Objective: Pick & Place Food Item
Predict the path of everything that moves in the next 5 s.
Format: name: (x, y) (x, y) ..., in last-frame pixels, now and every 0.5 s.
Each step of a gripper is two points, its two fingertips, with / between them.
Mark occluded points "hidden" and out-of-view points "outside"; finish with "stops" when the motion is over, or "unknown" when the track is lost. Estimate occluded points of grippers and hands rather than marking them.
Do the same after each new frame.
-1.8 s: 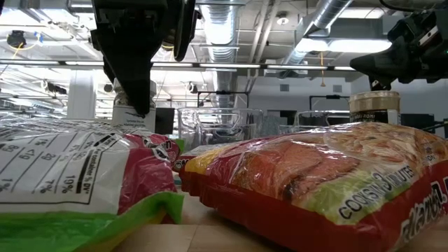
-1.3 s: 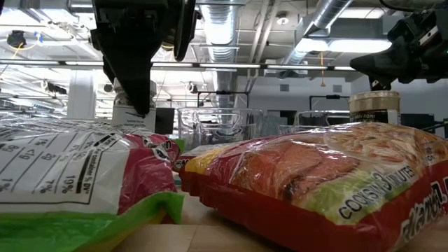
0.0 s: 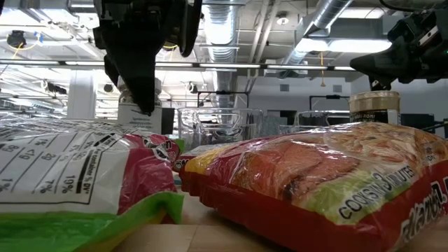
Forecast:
white-labelled spice bottle: (139, 126) (145, 125) (149, 125) (150, 125) (153, 119) (160, 90) (162, 58) (145, 27) (120, 57) (116, 87) (115, 106)
robot's left gripper: (144, 116)/(148, 110) (149, 115)/(154, 108) (154, 114)/(161, 105) (153, 114)/(159, 106) (154, 114)/(161, 106) (154, 113)/(162, 105) (167, 36)/(175, 16) (138, 26)/(146, 15) (120, 49)/(127, 45) (118, 80)/(124, 76) (117, 105)/(122, 102)

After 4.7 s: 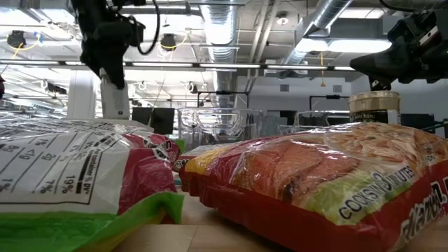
white-labelled spice bottle: (115, 99) (115, 110) (115, 120) (115, 127) (116, 128) (118, 129) (120, 130) stops
robot's left gripper: (116, 92)/(122, 89) (118, 110)/(122, 107) (117, 118)/(121, 116) (119, 122)/(123, 119) (119, 122)/(123, 119) (119, 121)/(124, 117) (123, 101)/(129, 94) (132, 57)/(137, 40) (142, 14)/outside (145, 35)/(143, 2) (149, 68)/(160, 37)

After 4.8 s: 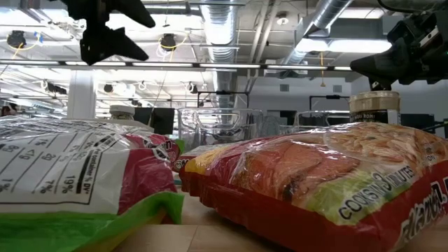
robot's left gripper: (148, 58)/(154, 27) (144, 87)/(162, 57) (88, 112)/(118, 90) (70, 136)/(107, 115) (76, 145)/(111, 120) (69, 154)/(102, 126) (58, 157)/(89, 127) (62, 154)/(90, 123) (61, 154)/(92, 123) (77, 155)/(104, 130) (77, 158)/(99, 139)

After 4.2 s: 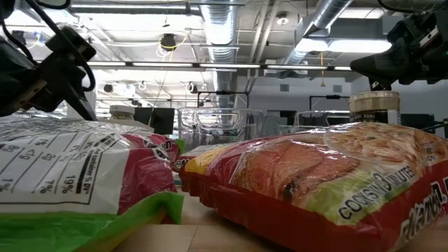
robot's left gripper: (70, 154)/(99, 124) (79, 153)/(102, 132) (79, 159)/(102, 140) (80, 160)/(103, 142) (84, 162)/(107, 143) (86, 166)/(107, 149) (94, 166)/(106, 155) (101, 159)/(107, 152) (113, 143)/(116, 139) (134, 76)/(135, 72) (134, 42)/(135, 39)

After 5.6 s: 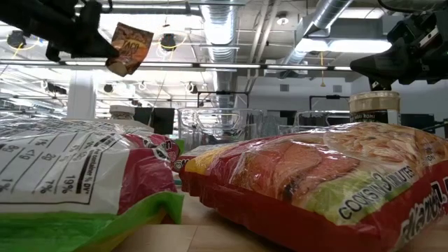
orange taco seasoning packet: (130, 48) (128, 71) (132, 93) (146, 103) (147, 111) (141, 121) (137, 127) stops
robot's left gripper: (116, 55)/(118, 54) (117, 75)/(118, 74) (120, 97)/(122, 96) (132, 108)/(134, 108) (132, 110)/(135, 110) (130, 112)/(135, 112) (128, 106)/(136, 105) (145, 59)/(149, 51) outside outside outside

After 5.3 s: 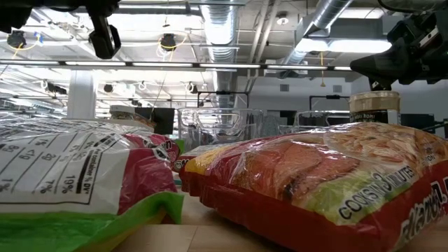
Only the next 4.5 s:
robot's right gripper: (350, 67)/(350, 67) (350, 67)/(350, 67) (355, 23)/(355, 23) outside (396, 12)/(396, 12) outside outside outside outside outside

